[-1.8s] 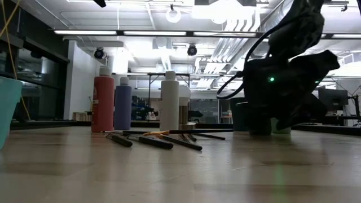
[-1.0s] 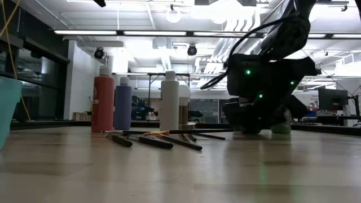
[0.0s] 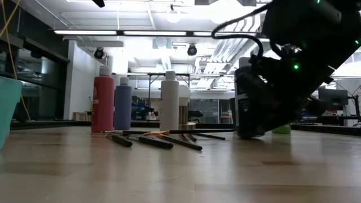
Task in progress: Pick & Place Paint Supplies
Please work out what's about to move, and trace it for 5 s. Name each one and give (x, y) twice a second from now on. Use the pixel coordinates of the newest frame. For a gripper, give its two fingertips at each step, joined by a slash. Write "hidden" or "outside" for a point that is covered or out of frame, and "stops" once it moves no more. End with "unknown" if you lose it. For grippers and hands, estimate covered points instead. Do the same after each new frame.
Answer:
black paint bottle: (248, 99) (232, 44) (212, 0) (204, 0) (180, 2) (163, 6) (160, 10) stops
robot's left gripper: (104, 7)/outside outside outside outside outside outside outside outside outside outside outside
robot's right gripper: (245, 132)/(257, 133) (231, 85)/(239, 90) (206, 5)/(210, 18) (199, 9)/(203, 22) (162, 15)/(169, 28) (158, 24)/(165, 36) stops

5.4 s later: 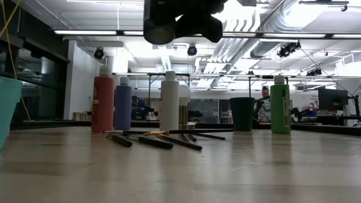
black paint bottle: (160, 8) (160, 9) (130, 8) (62, 2) hidden hidden hidden hidden hidden hidden hidden
robot's left gripper: outside outside outside outside outside outside outside outside outside outside (101, 3)/outside
robot's right gripper: (156, 25)/(163, 37) (156, 25)/(164, 38) (161, 6)/(171, 30) outside/(188, 25) outside/(194, 20) outside/(196, 16) outside/(196, 16) outside/(196, 16) outside/(196, 16) (224, 31)/(241, 44) (280, 81)/(303, 84)

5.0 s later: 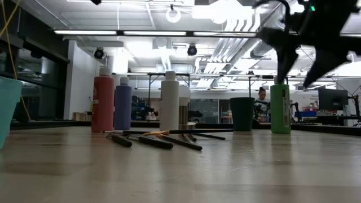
green paint bottle: (280, 105) (280, 105) (280, 105) (280, 105) (278, 105) (274, 105) (273, 101) (264, 78) (227, 18) (204, 1) (185, 8)
robot's left gripper: (101, 3)/outside (110, 16)/(110, 9) (113, 20)/(116, 14) (113, 21)/(117, 15) (112, 22)/(117, 15) (112, 22)/(116, 14) (112, 22)/(115, 15) (123, 12)/(122, 2) outside outside outside
robot's right gripper: (280, 81)/(303, 84) (286, 101)/(310, 100) (273, 109)/(302, 104) (266, 110)/(294, 106) (267, 114)/(289, 112) (270, 116)/(282, 114) (270, 119)/(282, 117) (257, 88)/(265, 91) (219, 20)/(222, 33) outside/(196, 8) (177, 8)/(179, 20)

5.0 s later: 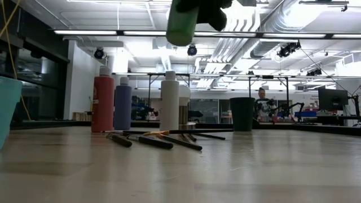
green paint bottle: (185, 8) (184, 6) (183, 5) (184, 5) (184, 6) (176, 8) (147, 4) (88, 0) (38, 10) (0, 25) (0, 31)
robot's right gripper: (177, 8)/(179, 20) (176, 7)/(178, 19) (176, 4)/(177, 16) (177, 4)/(178, 16) (177, 5)/(178, 17) outside/(179, 19) outside/(193, 21) outside/(200, 17) outside/(212, 4) outside/(221, 9) outside/(218, 22)

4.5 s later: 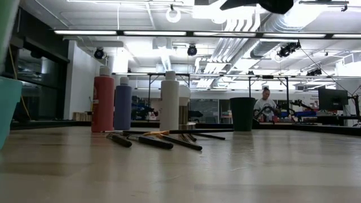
green paint bottle: (0, 25) (0, 31) (0, 37) hidden hidden hidden hidden hidden hidden hidden hidden
white paint bottle: (170, 103) (170, 103) (170, 103) (170, 103) (170, 103) (170, 103) (170, 103) (170, 103) (169, 103) (168, 103) (169, 84)
robot's left gripper: outside outside outside outside outside outside outside (104, 4)/outside stops
robot's right gripper: outside/(221, 9) outside/(218, 22) outside/(217, 20) outside/(217, 20) outside/(216, 21) (196, 12)/(212, 33) (200, 54)/(217, 63) (176, 98)/(193, 96) (159, 106)/(177, 106) (156, 109)/(170, 110) (157, 105)/(165, 107)

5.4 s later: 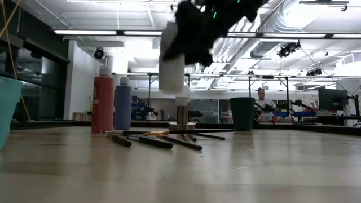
white paint bottle: (172, 59) (171, 22) (171, 14) (172, 14) (173, 14) (173, 14) (174, 14) (176, 11) (170, 1) (115, 5) (73, 0)
robot's right gripper: (163, 62)/(168, 69) (162, 16)/(166, 28) (163, 10)/(167, 23) (163, 8)/(167, 22) (164, 9)/(168, 23) (164, 10)/(169, 23) (164, 8)/(169, 24) outside/(175, 19) outside outside outside/(198, 2)

